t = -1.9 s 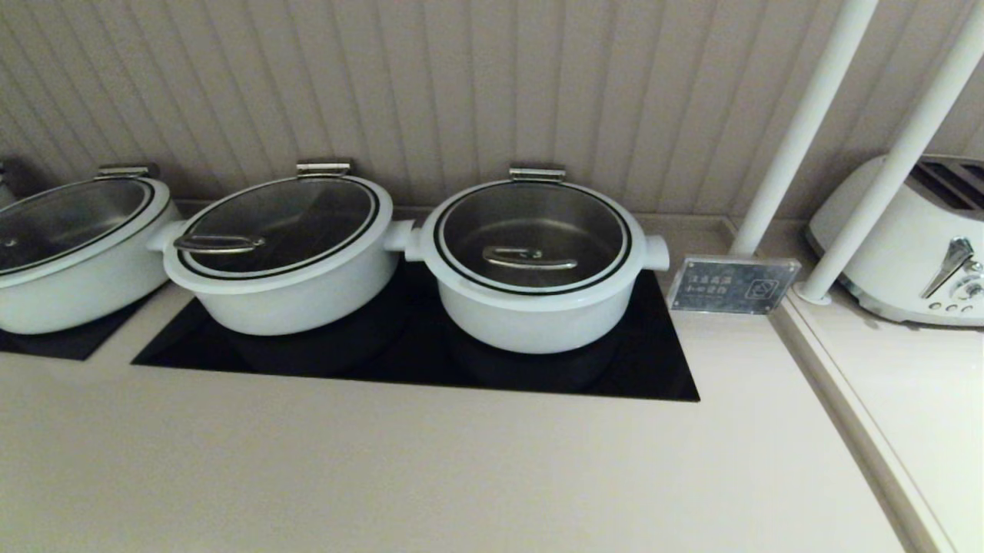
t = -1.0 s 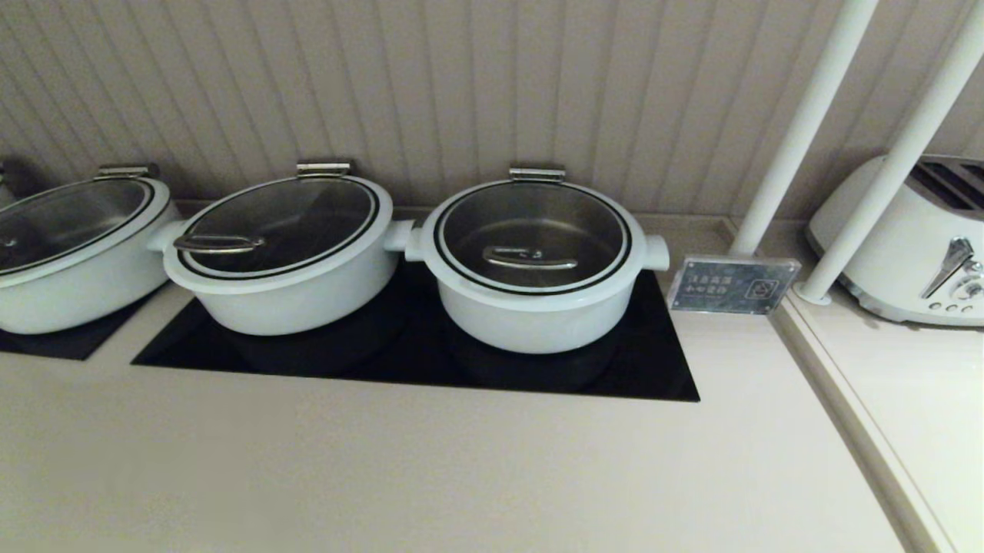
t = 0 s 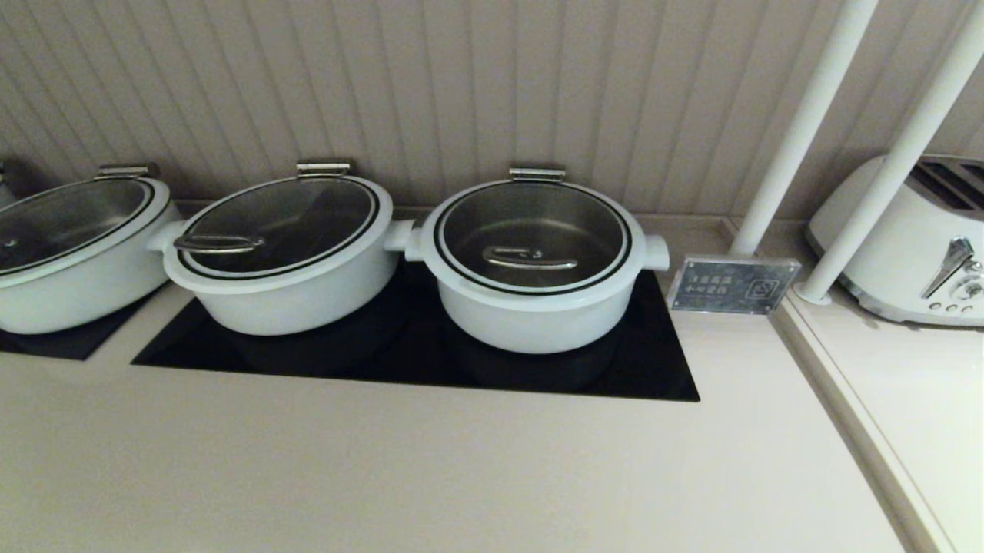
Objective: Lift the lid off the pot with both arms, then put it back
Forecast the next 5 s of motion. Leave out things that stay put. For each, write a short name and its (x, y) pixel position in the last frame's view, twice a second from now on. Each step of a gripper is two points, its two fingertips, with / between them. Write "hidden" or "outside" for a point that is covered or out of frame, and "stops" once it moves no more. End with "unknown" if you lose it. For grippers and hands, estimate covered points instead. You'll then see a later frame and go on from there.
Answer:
robot's right gripper: outside outside outside outside outside (963, 321)/(965, 318) (754, 257)/(755, 255) (621, 240)/(623, 239) (565, 253)/(566, 251) (540, 251)/(541, 250) (540, 255)/(541, 253)

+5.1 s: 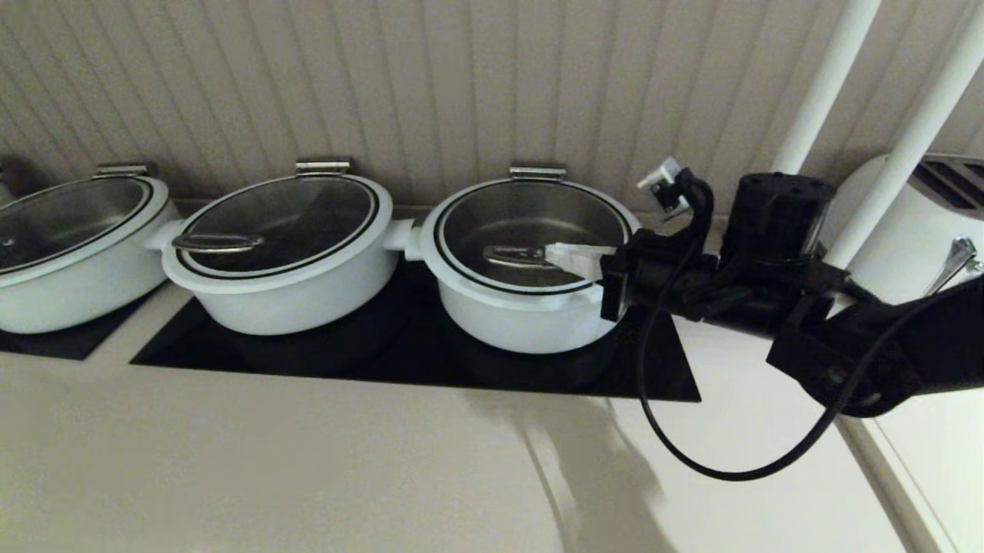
glass pot lid with white rim and metal handle: (532, 243) (532, 243) (532, 243) (532, 243) (532, 241) (532, 237) (532, 232) (533, 229) stops
robot's left gripper: outside outside outside outside outside outside outside outside outside outside/(4, 490) (69, 362)/(72, 364)
robot's right gripper: (540, 253)/(542, 252) (531, 274)/(533, 273) (534, 288)/(535, 287) (537, 287)/(538, 286) (537, 263)/(539, 262) (537, 254)/(538, 253) (536, 241)/(538, 240) (541, 226)/(543, 225) (544, 224)/(546, 223) (543, 215)/(545, 214) (543, 213)/(545, 212)

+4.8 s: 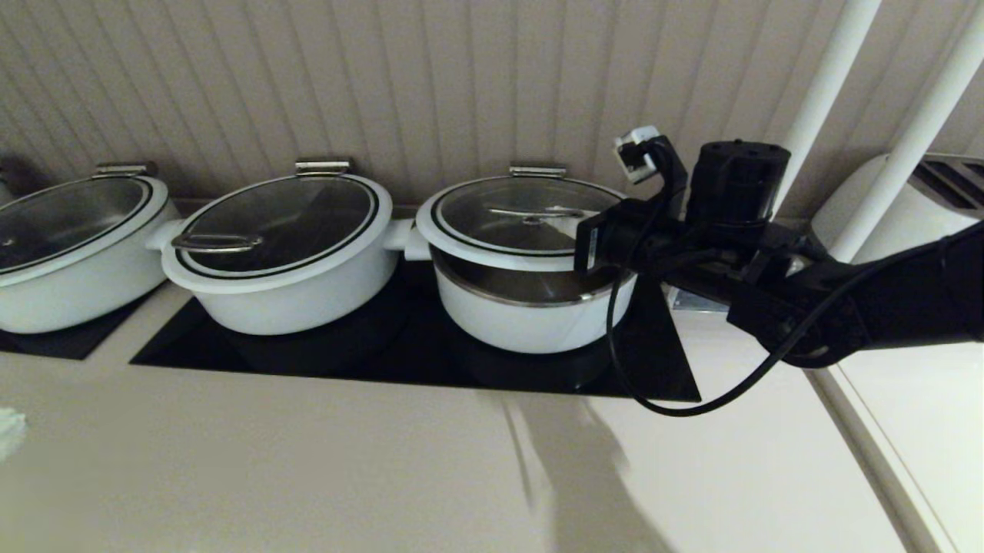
robot's left gripper: (24, 408)/(27, 410) (170, 352)/(173, 354) (316, 342)/(318, 344) (405, 339)/(407, 340) (433, 324)/(434, 325) (444, 272)/(446, 273) (452, 261)/(454, 262) (453, 249)/(455, 250) stops
robot's right gripper: (543, 213)/(545, 212) (542, 214)/(544, 213) (540, 215)/(542, 214) (538, 212)/(540, 211) (539, 207)/(541, 206) (539, 206)/(541, 205) (540, 200)/(542, 200) (548, 209)/(550, 208) (570, 221)/(572, 220) (624, 240)/(626, 239) (640, 263)/(642, 262)

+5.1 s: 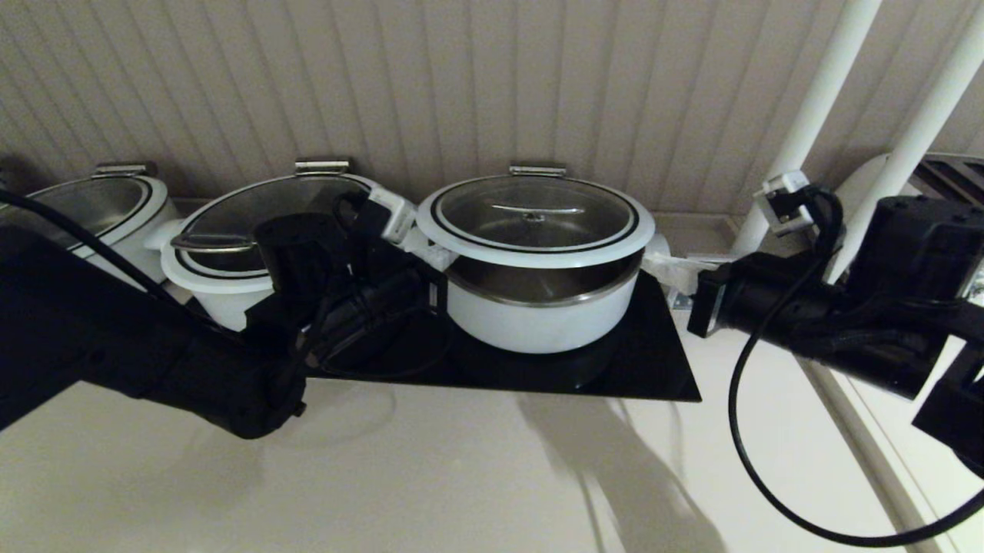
glass pot lid with white rim and metal handle: (535, 220) (535, 220) (535, 221) (535, 221) (535, 221) (535, 217) (535, 214) (535, 210) (536, 202) (537, 193) (537, 184)
robot's left gripper: (458, 242)/(460, 243) (459, 244)/(461, 245) (457, 244)/(459, 245) (455, 244)/(457, 245) (455, 244)/(457, 244) (455, 244)/(457, 245) (455, 246)/(457, 246) (451, 253)/(453, 254) (443, 261)/(445, 262) (445, 269)/(447, 270) (444, 276)/(446, 277)
robot's right gripper: (637, 262)/(639, 262) (630, 279)/(632, 279) (620, 287)/(622, 286) (605, 272)/(607, 272) (598, 270)/(600, 269) (594, 262)/(596, 261) (589, 250)/(591, 250) (588, 232)/(590, 232) (588, 225)/(590, 225) (588, 211)/(590, 211) (586, 189)/(588, 189)

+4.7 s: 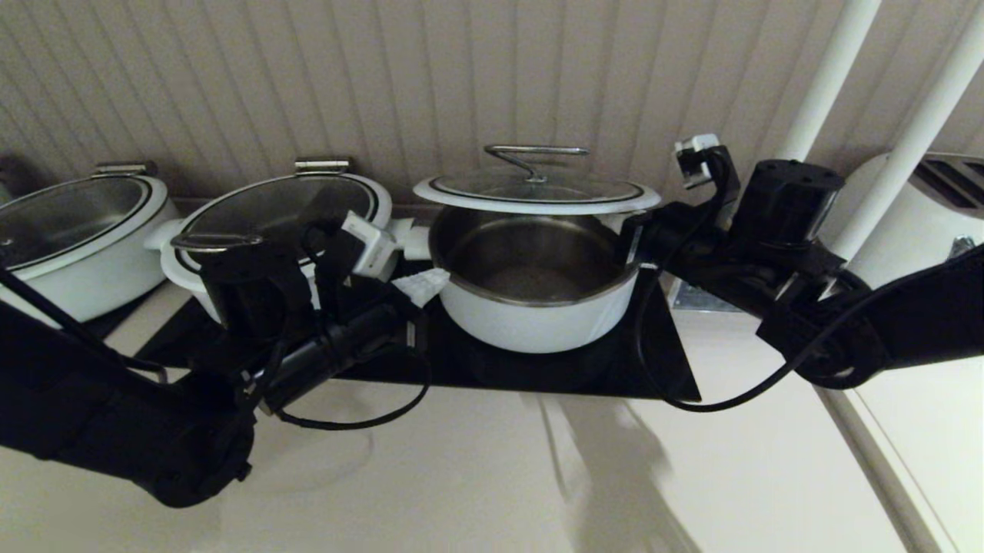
glass pot lid with white rim and metal handle: (537, 189) (537, 180) (538, 170) (539, 157) (540, 147) (541, 136) (541, 131) (542, 129) stops
robot's left gripper: (445, 272)/(447, 273) (444, 276)/(446, 277) (444, 277)/(446, 278) (445, 278)/(446, 279) (445, 281)/(446, 282) (442, 290)/(444, 291) (418, 284)/(420, 285) (308, 273)/(311, 274) (182, 289)/(186, 289) (105, 343)/(109, 343) (52, 420)/(57, 420)
robot's right gripper: (587, 204)/(590, 204) (583, 181)/(585, 180) (588, 174)/(590, 174) (592, 159)/(594, 158) (592, 140)/(595, 139) (600, 129)/(602, 129) (601, 127)/(603, 126) (602, 126)/(604, 125) (604, 125)/(607, 125) (611, 123)/(614, 123) (616, 118)/(618, 118)

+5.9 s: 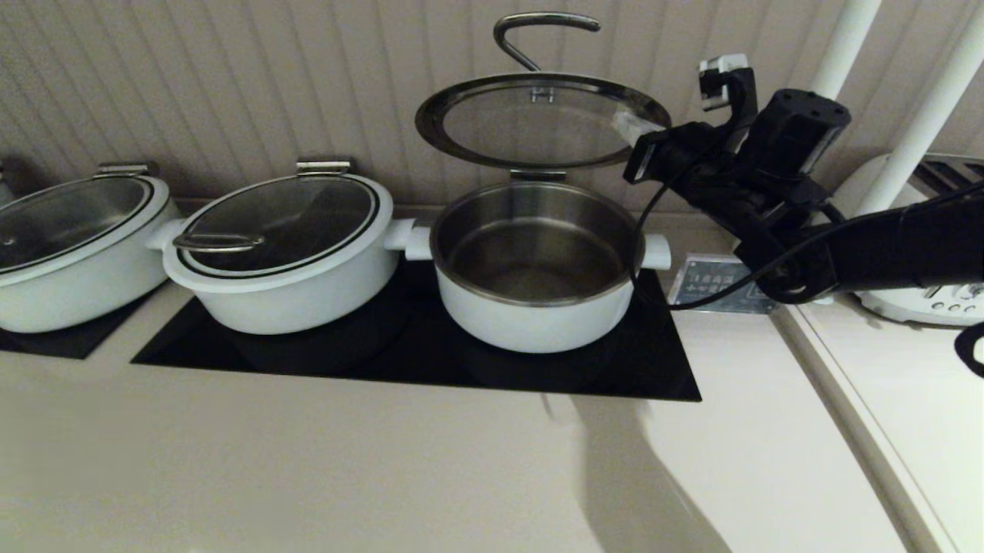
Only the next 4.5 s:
robot's right gripper: (617, 115)/(619, 115) (618, 114)/(620, 114) (618, 110)/(620, 109) (619, 101)/(621, 100) (620, 100)/(622, 100) (621, 105)/(624, 104) (624, 105)/(626, 105) (630, 115)/(632, 115) (636, 116)/(638, 115) (642, 139)/(644, 138)

